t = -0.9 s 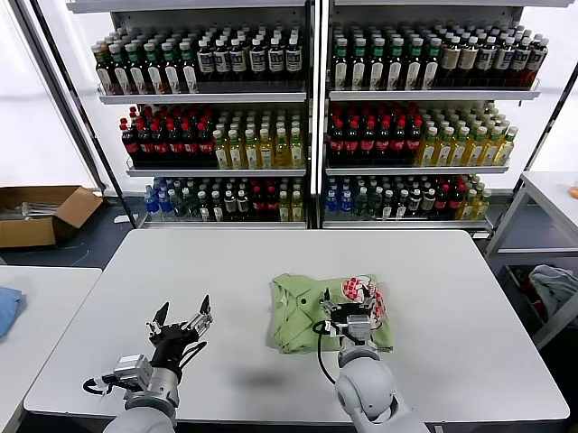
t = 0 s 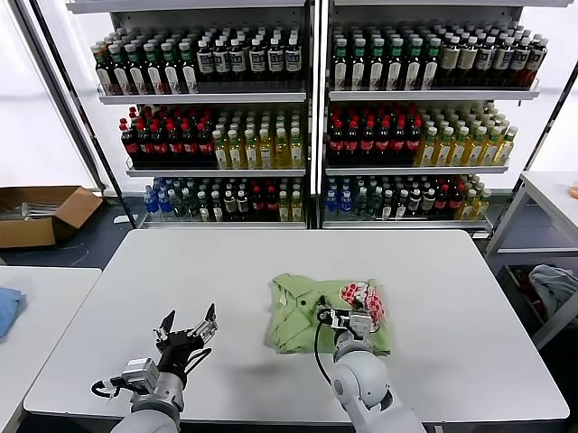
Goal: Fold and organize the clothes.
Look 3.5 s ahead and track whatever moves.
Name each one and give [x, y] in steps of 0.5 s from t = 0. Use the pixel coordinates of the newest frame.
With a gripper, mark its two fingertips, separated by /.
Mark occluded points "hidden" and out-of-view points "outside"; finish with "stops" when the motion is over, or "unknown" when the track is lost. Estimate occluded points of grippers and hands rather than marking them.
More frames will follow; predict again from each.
robot's left gripper: [176, 312]/[213, 305] [177, 311]/[214, 304] [180, 312]/[216, 305] [176, 309]/[212, 302] [166, 300]/[203, 292] [165, 298]/[203, 292] [167, 298]/[206, 292] [172, 299]/[211, 295]
robot's right gripper: [355, 300]/[322, 297] [373, 306]/[338, 304] [377, 341]/[342, 336] [387, 332]/[351, 326] [446, 306]/[404, 303] [454, 307]/[412, 301] [450, 313]/[408, 306] [449, 315]/[408, 308]

